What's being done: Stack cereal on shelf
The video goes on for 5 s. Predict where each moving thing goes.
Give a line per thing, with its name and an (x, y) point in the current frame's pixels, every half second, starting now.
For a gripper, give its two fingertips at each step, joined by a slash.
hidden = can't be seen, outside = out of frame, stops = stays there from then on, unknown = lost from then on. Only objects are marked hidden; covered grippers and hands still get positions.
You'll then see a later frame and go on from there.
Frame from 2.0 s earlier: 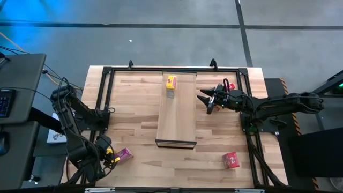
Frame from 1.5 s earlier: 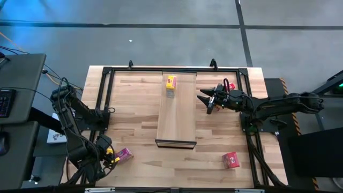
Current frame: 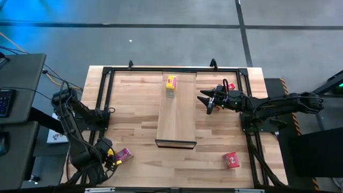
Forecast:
yellow cereal box: (110, 157) (110, 157) (110, 157) (110, 157) (113, 151) (120, 137) (139, 125) (162, 119) (176, 115) (174, 114) (175, 112)
robot's left gripper: (102, 155)/(111, 159) (104, 157)/(112, 161) (105, 156)/(113, 160) (106, 156)/(111, 159) (106, 154)/(110, 156) (115, 134)/(118, 136) (126, 121)/(129, 124) (157, 110)/(159, 115) (170, 110)/(170, 115) (165, 110)/(165, 115) (170, 107)/(169, 112)

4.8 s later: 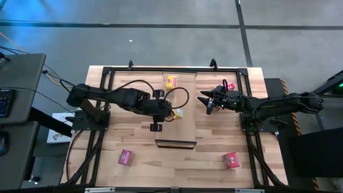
yellow cereal box: (174, 113) (177, 110) (180, 106) (181, 105) (181, 105) (181, 105) (181, 105) (181, 105) (181, 104) (183, 100) (187, 94)
robot's left gripper: (167, 109)/(167, 114) (171, 103)/(171, 110) (173, 102)/(173, 111) (175, 100)/(175, 109) (172, 90)/(173, 100) (159, 94)/(159, 96) (146, 96)/(146, 96) stops
robot's right gripper: (197, 97)/(200, 93) (197, 97)/(200, 93) (197, 97)/(200, 93) (197, 97)/(200, 93) (198, 96)/(200, 91) (196, 100)/(197, 95) (185, 117)/(185, 117) (167, 122)/(167, 122) (169, 113)/(169, 113) (175, 108)/(175, 108) (181, 100)/(181, 100)

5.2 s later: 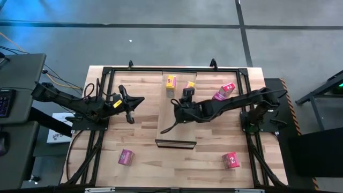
yellow cereal box: (188, 93) (188, 93) (188, 93) (188, 92) (188, 92) (187, 92) (187, 92) (187, 90) (186, 87) (186, 84) (185, 82)
robot's right gripper: (180, 100)/(180, 100) (179, 111)/(179, 111) (191, 113)/(191, 113) (194, 93)/(194, 93) (193, 89)/(193, 89) (191, 84)/(191, 84) (193, 100)/(193, 100) (188, 101)/(188, 101) (186, 96)/(186, 96) (185, 91)/(185, 91) (183, 90)/(183, 90)

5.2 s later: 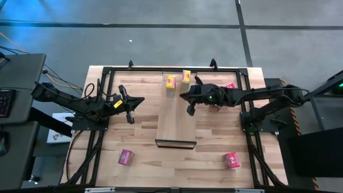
robot's right gripper: (180, 96)/(180, 96) (175, 102)/(175, 102) (169, 101)/(169, 101) (168, 97)/(168, 97) (170, 91)/(170, 91) (170, 87)/(170, 87) (181, 92)/(181, 92) (210, 92)/(212, 90) (214, 99)/(221, 92) (217, 97)/(223, 90) (220, 98)/(227, 91)

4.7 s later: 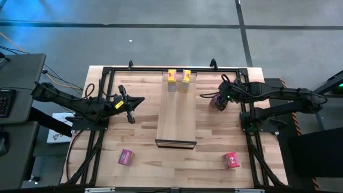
purple cereal box: (218, 101) (218, 101) (218, 101) (218, 101) (218, 101) (218, 101) (217, 99) (204, 101) (192, 101) (186, 100) (184, 101)
robot's right gripper: (217, 97)/(223, 90) (218, 97)/(225, 91) (216, 96)/(222, 90) (216, 99)/(223, 93) (216, 100)/(222, 96) (217, 101)/(220, 98) (218, 98)/(220, 96) (215, 86)/(216, 83) (193, 103)/(194, 100) (187, 102)/(187, 99) (184, 102)/(186, 96)

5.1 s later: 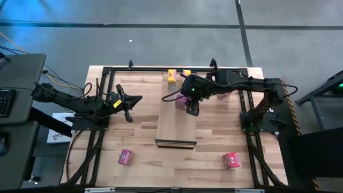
robot's right gripper: (185, 103)/(186, 96) (184, 99)/(185, 91) (191, 107)/(192, 100) (198, 114)/(198, 113) (198, 120)/(198, 120) (183, 123)/(183, 123) (185, 111)/(185, 111) (190, 102)/(190, 102) (191, 93)/(191, 93) (190, 100)/(190, 100) (188, 96)/(188, 96)

